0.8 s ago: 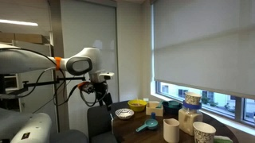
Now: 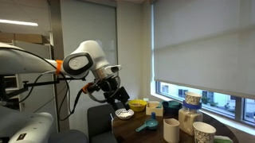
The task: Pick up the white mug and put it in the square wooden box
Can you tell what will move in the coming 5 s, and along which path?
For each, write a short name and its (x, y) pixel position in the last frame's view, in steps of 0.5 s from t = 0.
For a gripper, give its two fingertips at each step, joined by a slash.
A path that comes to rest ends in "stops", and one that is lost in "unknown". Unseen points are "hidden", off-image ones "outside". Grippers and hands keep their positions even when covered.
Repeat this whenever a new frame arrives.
white mug: (171, 131) (171, 131) (171, 131) (171, 131) (171, 131) (171, 131) (172, 131) (168, 124) (157, 101) (153, 95) (148, 91)
black robot gripper: (128, 110)/(117, 111) (137, 111)/(124, 112) (145, 112)/(132, 113) (154, 113)/(140, 114) (164, 116)/(150, 116) (173, 120)/(159, 120) (176, 123)/(167, 123) (171, 118)/(167, 117) (159, 97)/(155, 96) (155, 91)/(151, 90) (149, 88)/(146, 87)

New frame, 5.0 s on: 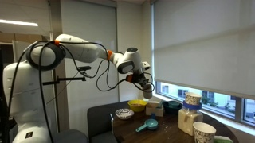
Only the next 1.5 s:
white mug: (148, 91) (150, 96) (153, 101) (153, 104)
black robot gripper: (149, 88)/(146, 87) (151, 93)/(148, 92) (153, 97)/(151, 97) (155, 96)/(148, 96)

